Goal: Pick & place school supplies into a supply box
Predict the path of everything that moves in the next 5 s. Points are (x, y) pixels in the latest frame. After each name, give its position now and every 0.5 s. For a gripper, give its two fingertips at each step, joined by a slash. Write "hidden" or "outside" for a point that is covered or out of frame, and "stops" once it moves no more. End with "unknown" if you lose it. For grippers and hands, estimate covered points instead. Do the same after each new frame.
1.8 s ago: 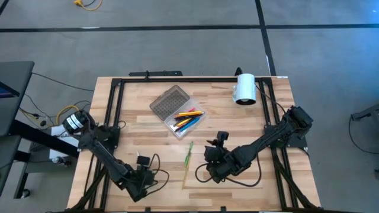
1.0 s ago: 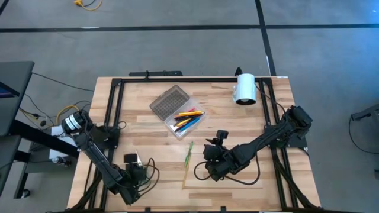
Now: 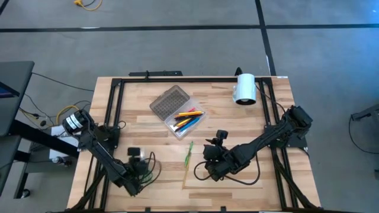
green-handled scissors: (146, 169) (163, 159) (163, 159) (163, 159) (164, 162) (164, 163) (164, 165) stops
robot's left gripper: (140, 162)/(140, 166) (146, 158)/(146, 161) (149, 160)/(149, 164) (158, 170)/(158, 174) (155, 168)/(155, 175) (149, 168)/(149, 175) (150, 167)/(149, 174) (150, 168)/(150, 170) stops

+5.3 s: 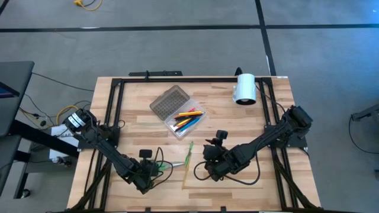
green-handled scissors: (167, 166) (166, 165) (166, 164) (166, 164) (166, 164) (166, 164) (167, 164) (167, 156) (174, 135) (181, 122) (184, 119)
robot's left gripper: (152, 167)/(152, 170) (152, 163)/(151, 170) (151, 166)/(151, 170) (151, 167)/(150, 170) (151, 167)/(150, 169) (151, 167)/(150, 169) (152, 166)/(152, 169) (152, 161)/(152, 164) (161, 139)/(161, 141) (177, 122)/(178, 125) (179, 120)/(180, 123)

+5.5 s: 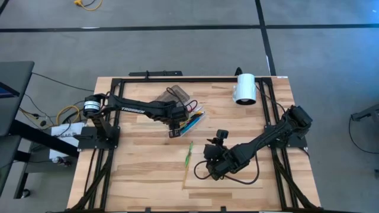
green-handled scissors: (187, 115) (187, 117) (186, 118) (184, 120) stops
robot's left gripper: (177, 119)/(178, 124) (179, 115)/(180, 119) (180, 116)/(181, 120) (174, 120)/(174, 124) (177, 119)/(178, 123) (178, 125)/(178, 130) (171, 148)/(169, 153) (160, 160)/(159, 165) (157, 157)/(157, 162) stops
robot's right gripper: (206, 144)/(208, 140) (206, 144)/(208, 140) (206, 144)/(208, 140) (206, 144)/(208, 140) (206, 144)/(208, 140) (206, 144)/(208, 140) (206, 144)/(207, 140) (204, 144)/(205, 139) (189, 157)/(189, 152) (189, 156)/(188, 151) (189, 159)/(187, 155)

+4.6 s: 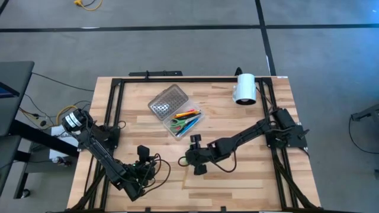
robot's right gripper: (188, 156)/(187, 151) (189, 160)/(188, 156) (196, 168)/(194, 163) (196, 180)/(193, 175) (189, 173)/(187, 169) (188, 161)/(186, 157) (189, 157)/(188, 152) (192, 156)/(190, 152) (195, 153)/(193, 148) (199, 156)/(197, 150) (193, 159)/(191, 155)

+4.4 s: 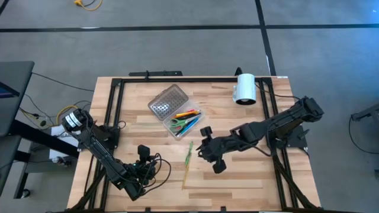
robot's right gripper: (198, 155)/(197, 150) (194, 158)/(192, 153) (190, 159)/(188, 154) (189, 157)/(187, 152) (190, 156)/(188, 152) (190, 154)/(189, 151) (191, 151)/(190, 151) (194, 151)/(193, 149) (197, 149)/(197, 148) (201, 148)/(201, 148) (198, 151)/(197, 148)

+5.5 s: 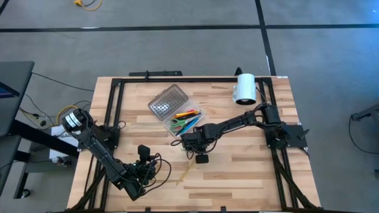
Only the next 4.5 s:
robot's right gripper: (198, 149)/(198, 148) (198, 148)/(198, 148) (198, 148)/(198, 148) (198, 148)/(198, 148) (199, 145)/(199, 145) (199, 144)/(199, 144) (198, 141)/(198, 141) (191, 129)/(191, 129) (187, 119)/(187, 119) (188, 118)/(188, 118)

